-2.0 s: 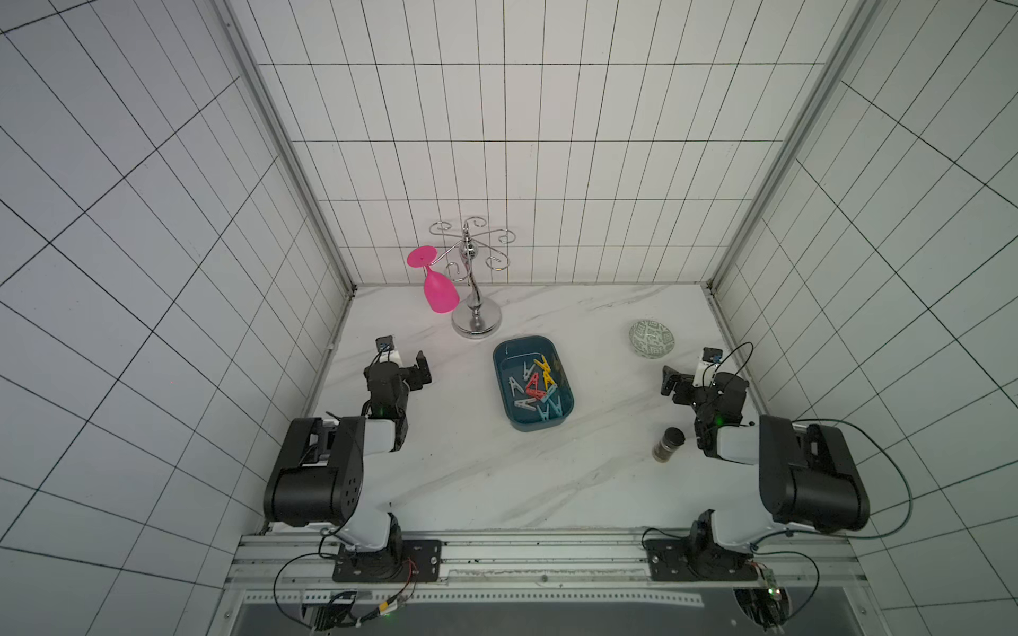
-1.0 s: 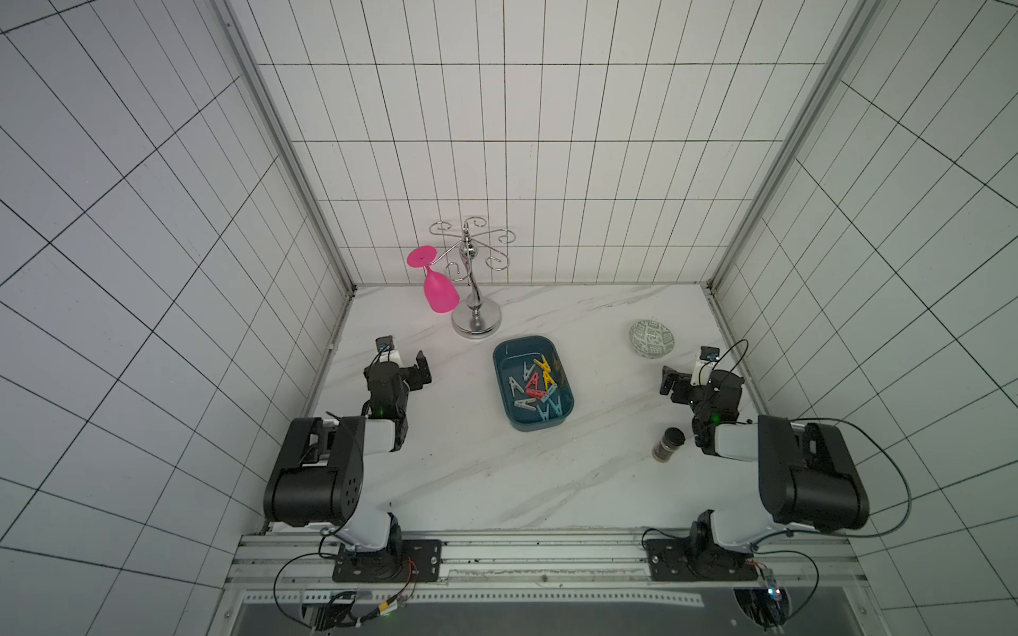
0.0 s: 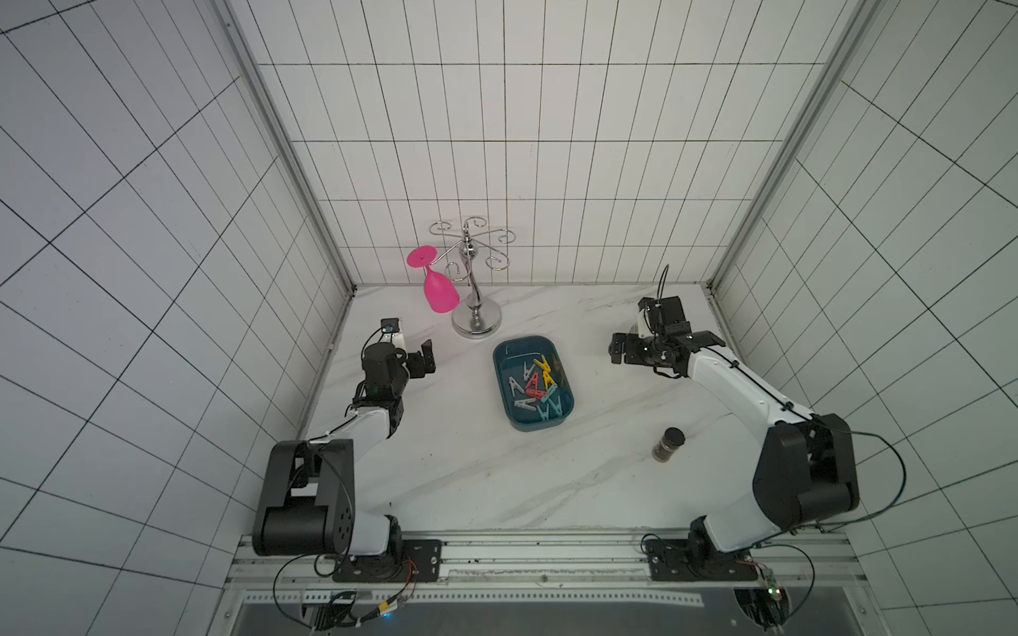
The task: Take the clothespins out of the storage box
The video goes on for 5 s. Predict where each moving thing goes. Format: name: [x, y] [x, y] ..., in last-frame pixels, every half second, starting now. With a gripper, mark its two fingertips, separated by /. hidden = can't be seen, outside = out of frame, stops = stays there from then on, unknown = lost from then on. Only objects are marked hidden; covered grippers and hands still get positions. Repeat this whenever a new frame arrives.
teal storage box: [533, 383] [533, 383] [535, 383] [546, 394] [562, 426] [574, 450] stops
yellow clothespin: [542, 364] [543, 364] [546, 364] [558, 376] [573, 405] [584, 426] [584, 426] hidden hidden hidden hidden
yellow clothespin: [549, 378] [549, 378] [551, 378] [561, 392] [577, 424] [589, 448] stops
red clothespin: [536, 394] [536, 394] [538, 394] [547, 406] [562, 439] [573, 463] stops
red clothespin: [533, 380] [533, 380] [535, 380] [545, 393] [560, 424] [571, 447] stops
gray clothespin: [528, 370] [529, 370] [532, 370] [542, 381] [557, 411] [568, 432] stops
gray clothespin: [515, 386] [515, 386] [517, 385] [527, 396] [540, 427] [550, 450] stops
gray clothespin: [525, 404] [525, 404] [526, 403] [535, 416] [549, 450] [560, 475] stops
light blue clothespin: [547, 394] [547, 394] [549, 394] [560, 408] [575, 441] [587, 466] stops
light blue clothespin: [542, 412] [542, 412] [544, 411] [553, 425] [568, 461] [579, 488] stops
light blue clothespin: [553, 407] [553, 407] [555, 407] [565, 422] [581, 458] [593, 485] stops
robot's left gripper: [392, 346]/[430, 343] [406, 356]/[442, 357] [409, 359]/[444, 360] [411, 361]/[447, 364] [428, 359]/[463, 367] [434, 364]/[469, 375] [453, 367]/[485, 384] [450, 367]/[483, 385] stops
robot's right gripper: [611, 349]/[648, 352] [566, 363]/[592, 362] [560, 370]/[574, 369] [572, 377]/[575, 377] [595, 428]/[598, 428] [604, 442]/[614, 442] [598, 424]/[611, 422] [581, 427]/[590, 420] [572, 422]/[578, 414] stops

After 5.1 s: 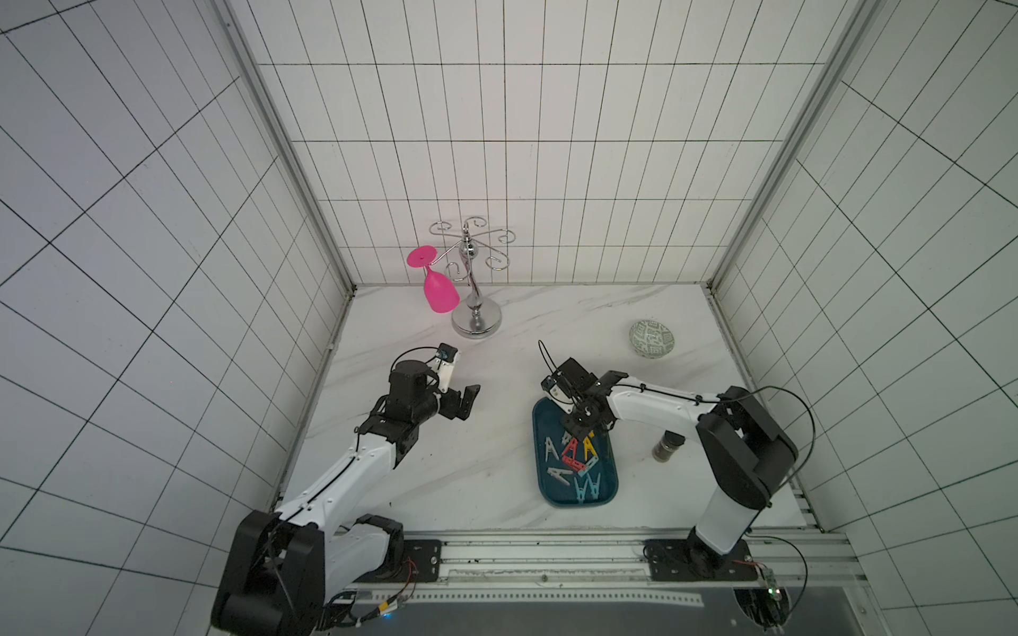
red clothespin: [573, 463] [573, 463] [573, 463] [573, 463] [573, 463] [573, 463] [573, 463] [571, 461] [567, 455] [585, 439] [607, 391]
robot's right gripper: [575, 423]/[576, 421] [592, 389]/[593, 388] [628, 386]/[630, 386] [623, 394]/[631, 395] [613, 398]/[623, 396] [579, 441]/[588, 431] [572, 462]/[580, 449] [570, 466]/[577, 455] [571, 465]/[574, 461] [580, 434]/[583, 430] [606, 387]/[611, 386]

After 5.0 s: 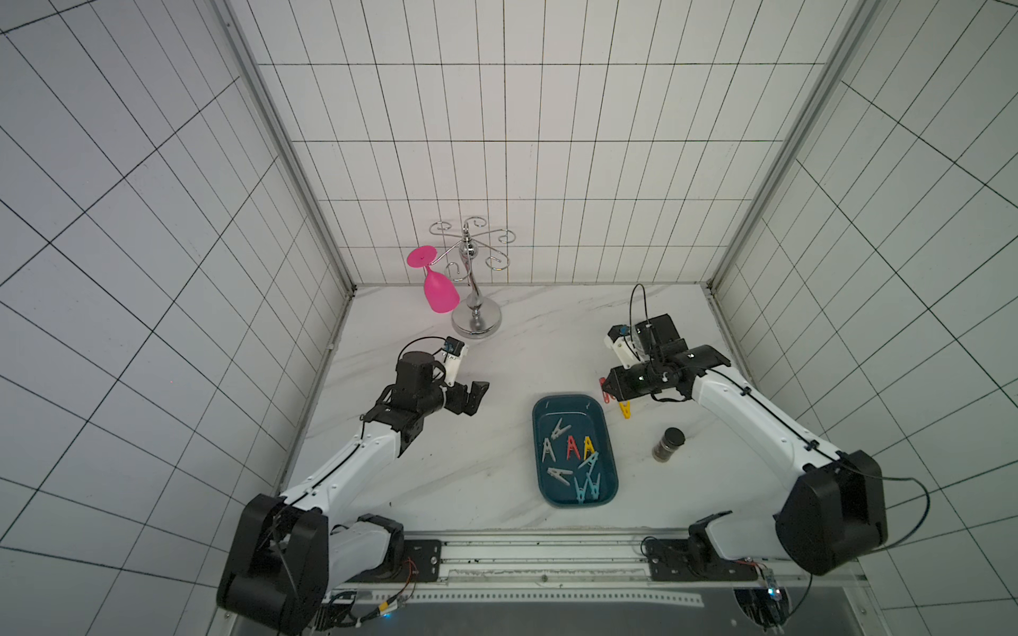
red clothespin: [606, 390] [617, 412] [617, 416] [616, 413] [616, 413] [616, 413] hidden hidden hidden [616, 413] [616, 413]
red clothespin: [573, 447] [573, 447] [573, 447] [573, 447] [573, 447] [573, 447] [573, 447] [573, 447] [574, 447] hidden [636, 399]
robot's right gripper: [604, 388]/[608, 387] [614, 405]/[619, 406] [612, 411]/[622, 411] [612, 401]/[625, 400] [573, 421]/[586, 417] [559, 425]/[573, 418] [565, 438]/[579, 431] [562, 444]/[578, 435] [566, 444]/[573, 440] [573, 422]/[579, 419] [622, 390]/[629, 390]

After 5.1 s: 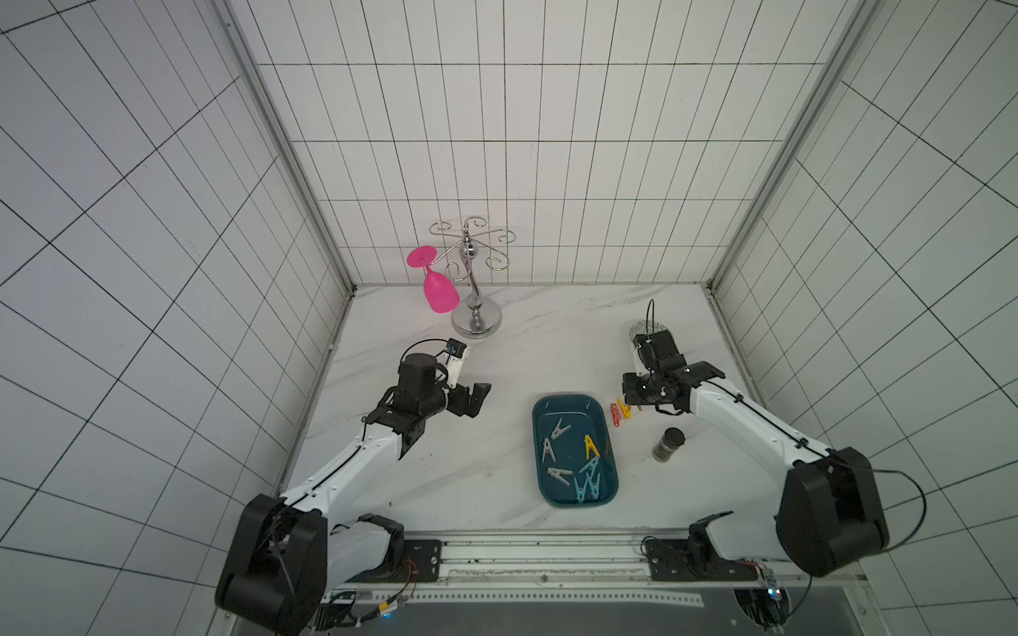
yellow clothespin: [590, 447] [590, 447] [590, 447] [590, 447] [590, 447] [590, 447] [590, 447] [589, 447] [590, 428] [598, 416] [617, 428]
robot's right gripper: [628, 391]/[636, 390] [637, 409]/[645, 409] [634, 406]/[648, 407] [614, 398]/[629, 397] [583, 411]/[597, 407] [575, 433]/[589, 426] [578, 446]/[593, 437] [581, 447]/[592, 440] [580, 441]/[587, 436] [601, 392]/[609, 390] [620, 419]/[629, 419]

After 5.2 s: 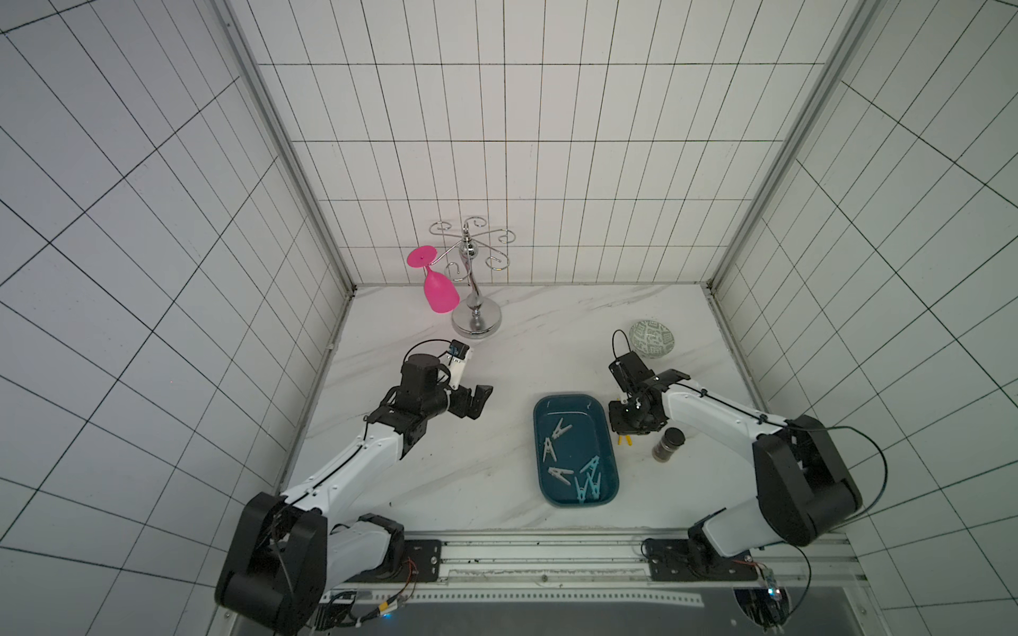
robot's left gripper: [458, 373]/[491, 389] [489, 363]/[519, 385] [538, 390]/[567, 416] [553, 409]/[581, 430] [550, 423]/[571, 439] [554, 428]/[565, 437] [559, 421]/[566, 427] [554, 394]/[560, 399] [577, 362]/[584, 368] [584, 373]/[591, 380] [576, 372]/[590, 383]
robot's right gripper: [619, 427]/[629, 427] [614, 417]/[631, 418] [618, 390]/[638, 391] [628, 385]/[648, 385] [641, 394]/[659, 396] [644, 397]/[661, 399] [642, 400]/[659, 401] [640, 401]/[657, 401] [645, 402]/[662, 404] [649, 404]/[666, 407] [638, 406]/[655, 409]

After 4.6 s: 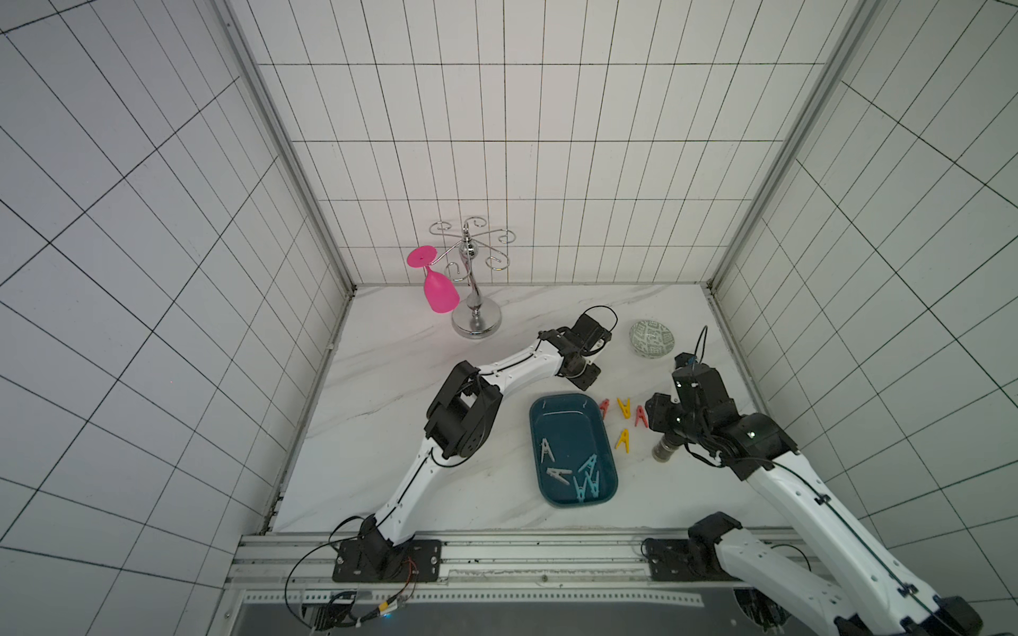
teal storage box: [573, 450] [573, 450] [573, 450] [568, 451] [558, 453] [555, 453] [555, 453] [555, 453] [552, 455] stops
gray clothespin: [558, 475] [558, 475] [558, 475] [554, 476] [545, 477] [542, 477] [542, 477] [542, 477] [539, 477] stops
light blue clothespin: [579, 488] [579, 488] [579, 488] [574, 489] [565, 490] [562, 491] [562, 491] [562, 491] [558, 491] [558, 491] [550, 494]
light blue clothespin: [592, 485] [592, 485] [592, 485] [587, 486] [578, 488] [574, 490] [574, 490] [574, 490] [573, 490] [573, 490] [565, 493]
robot's left gripper: [583, 373]/[591, 380] [573, 373]/[586, 386] [558, 406]/[565, 424] [562, 431]/[557, 451] [553, 447]/[543, 463] [557, 440]/[548, 454] [546, 449]/[536, 462] [542, 452]/[536, 461] [538, 451]/[532, 458] stops

